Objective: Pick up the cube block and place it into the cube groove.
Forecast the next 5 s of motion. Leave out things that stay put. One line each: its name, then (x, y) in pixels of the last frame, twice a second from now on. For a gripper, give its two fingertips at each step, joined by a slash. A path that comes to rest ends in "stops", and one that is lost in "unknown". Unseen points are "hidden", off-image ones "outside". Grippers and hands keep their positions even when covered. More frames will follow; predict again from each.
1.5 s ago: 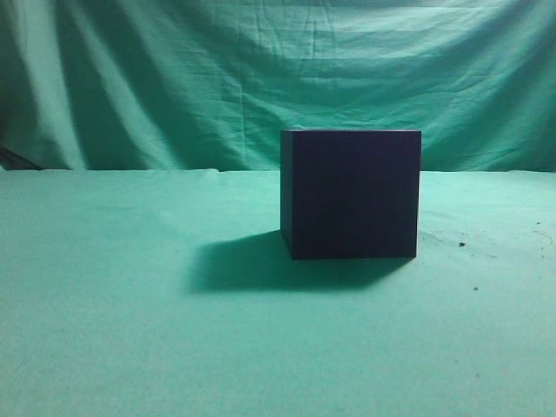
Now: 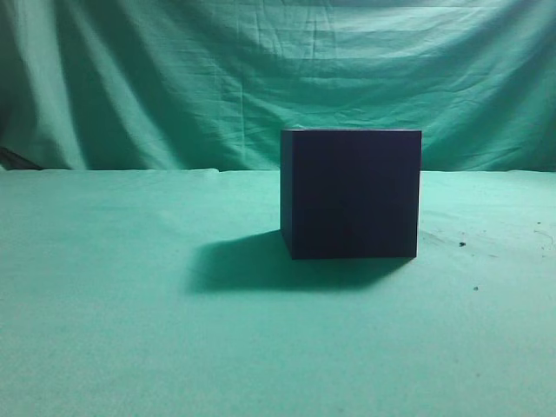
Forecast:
small purple cube: hidden hidden hidden hidden hidden hidden hidden hidden (401, 17) (359, 58) (347, 84)
robot gripper: outside outside outside outside outside outside outside outside outside (315, 40)/(404, 45) (302, 67)/(389, 71)

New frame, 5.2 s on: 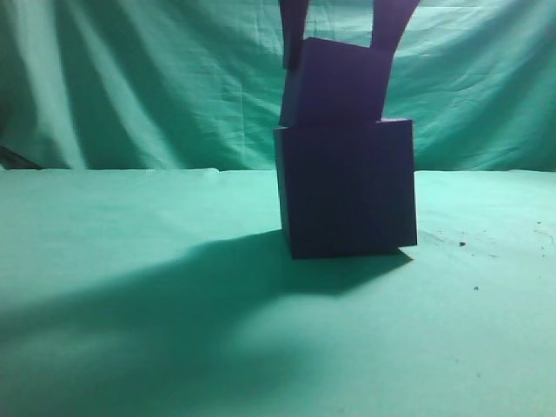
small purple cube: (336, 87) (330, 87) (336, 87) (347, 90) hidden hidden hidden hidden hidden hidden hidden
robot gripper: (291, 69)/(379, 74) (285, 69)/(373, 74) (292, 70)/(379, 75) (303, 73)/(389, 76) (302, 74)/(397, 77) (297, 71)/(402, 75) (329, 27)/(376, 32) outside outside outside outside

